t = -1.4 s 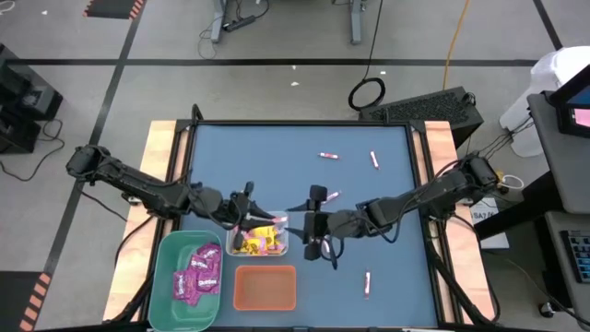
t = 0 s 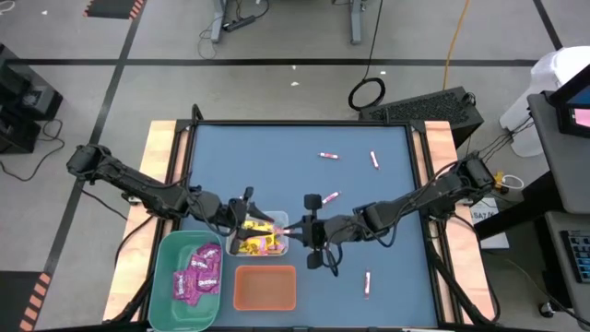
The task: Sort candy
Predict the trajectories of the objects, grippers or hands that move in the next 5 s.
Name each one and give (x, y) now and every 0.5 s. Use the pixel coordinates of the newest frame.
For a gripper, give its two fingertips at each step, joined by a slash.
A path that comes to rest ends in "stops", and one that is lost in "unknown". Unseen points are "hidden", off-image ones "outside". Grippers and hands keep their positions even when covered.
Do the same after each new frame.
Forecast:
pink and white candy roll: (281, 231) (288, 240) (296, 249) (301, 256) (301, 257) (301, 257) (301, 272) (299, 283) (288, 277) (280, 278) (274, 279)
robot's right gripper: (284, 232)/(284, 229) (294, 253)/(293, 250) (307, 254)/(307, 252) (307, 259)/(307, 257) (307, 260)/(308, 257) (307, 260)/(308, 256) (306, 272)/(306, 268) (306, 285)/(306, 281) (293, 279)/(293, 276) (283, 280)/(283, 277) (283, 282)/(283, 279)

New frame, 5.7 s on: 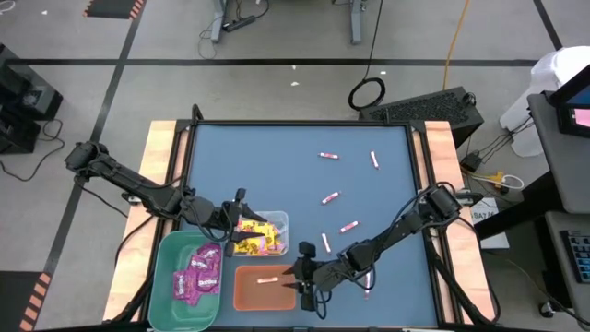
pink and white candy roll: (325, 243) hidden (325, 243) (325, 242) (323, 242) (320, 243) (315, 243) (311, 241) (303, 245) (300, 247) (299, 249)
robot's right gripper: (283, 285)/(283, 275) (302, 270)/(304, 260) (320, 250)/(327, 240) (320, 247)/(327, 239) (322, 246)/(327, 240) (326, 244)/(327, 243) (316, 245)/(317, 243) (312, 241)/(313, 239) (306, 247)/(306, 245) (300, 248)/(301, 246) (301, 248)/(301, 246)

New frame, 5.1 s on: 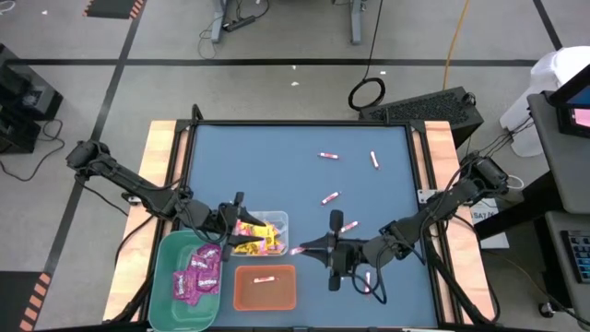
pink and white candy roll: (299, 250) (299, 250) (300, 248) (295, 250) (291, 251) (284, 261) (276, 272) (272, 280) (275, 291) stops
robot's right gripper: (301, 249)/(301, 247) (301, 249)/(301, 247) (301, 249)/(301, 247) (301, 249)/(301, 246) (297, 252)/(298, 248) (285, 267)/(285, 264) (278, 276)/(278, 272) (275, 281)/(275, 276) (282, 278)/(282, 267) (327, 241)/(327, 232) (342, 232)/(341, 223)

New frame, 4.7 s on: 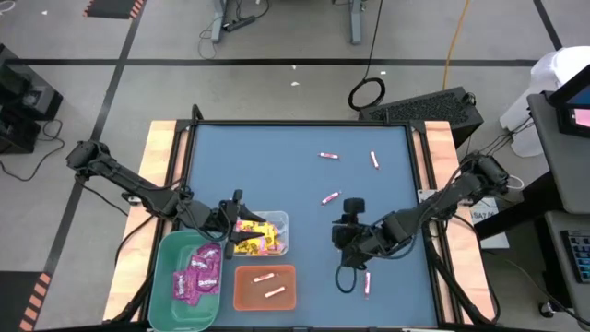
pink and white candy roll: hidden hidden hidden hidden (324, 252) (307, 257) (308, 251) (305, 256) (307, 267) (314, 280) (308, 266)
robot's left gripper: (266, 222)/(264, 235) (269, 224)/(268, 236) (272, 227)/(271, 240) (272, 227)/(271, 240) (272, 227)/(271, 240) (271, 232)/(269, 245) (270, 232)/(268, 246) stops
robot's right gripper: (333, 233)/(333, 224) (346, 232)/(345, 223) (351, 232)/(350, 221) (349, 231)/(349, 229) (329, 252)/(329, 250) (307, 259)/(307, 257) (308, 254)/(308, 251) (305, 258)/(305, 256) (306, 264)/(306, 261) (313, 277)/(312, 275) (309, 269)/(308, 266)

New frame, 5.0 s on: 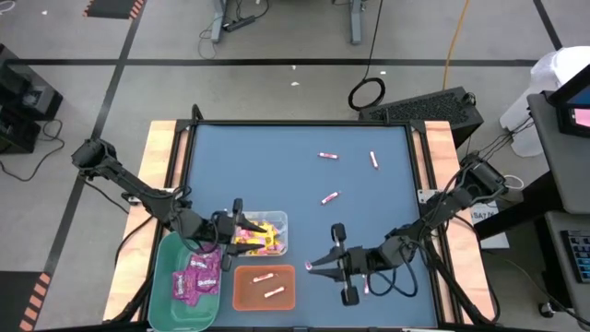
pink and white candy roll: (308, 266) (293, 259) (278, 252) (272, 246) (272, 246) (263, 256) (258, 268) (261, 278) (268, 287) (272, 292) (272, 292)
robot's left gripper: (267, 233)/(264, 247) (270, 236)/(267, 250) (274, 243)/(270, 260) (278, 237)/(275, 255) (277, 246)/(275, 252) (272, 253)/(270, 258) (261, 275)/(260, 279) (264, 281)/(263, 285) (265, 278)/(262, 288) (264, 277)/(259, 289) (274, 256)/(271, 269)
robot's right gripper: (309, 269)/(308, 266) (301, 260)/(301, 257) (277, 254)/(278, 251) (273, 246)/(273, 243) (273, 246)/(273, 243) (275, 252)/(276, 240) (292, 272)/(293, 257) (294, 274)/(295, 260) (294, 274)/(295, 260) (327, 275)/(327, 262) (363, 281)/(370, 272)

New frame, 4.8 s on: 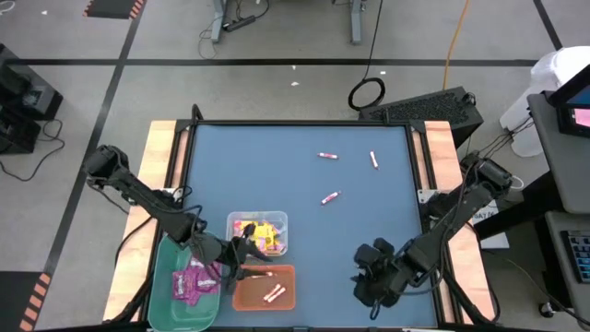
pink and white candy roll: hidden hidden hidden hidden hidden (347, 253) (340, 266) (343, 290) (342, 292) (338, 283) (338, 275)
robot's left gripper: (271, 263)/(267, 276) (276, 252)/(273, 265) (276, 252)/(273, 265) (276, 253)/(273, 265) (275, 253)/(273, 265) (277, 251)/(275, 264) stops
robot's right gripper: (352, 278)/(356, 267) (370, 283)/(378, 276) (364, 282)/(372, 274) (371, 276)/(371, 275) (345, 269)/(346, 267) (349, 248)/(350, 245) (337, 262)/(336, 259) (340, 286)/(340, 283) (344, 298)/(343, 295) (339, 287)/(339, 284) (338, 276)/(337, 273)

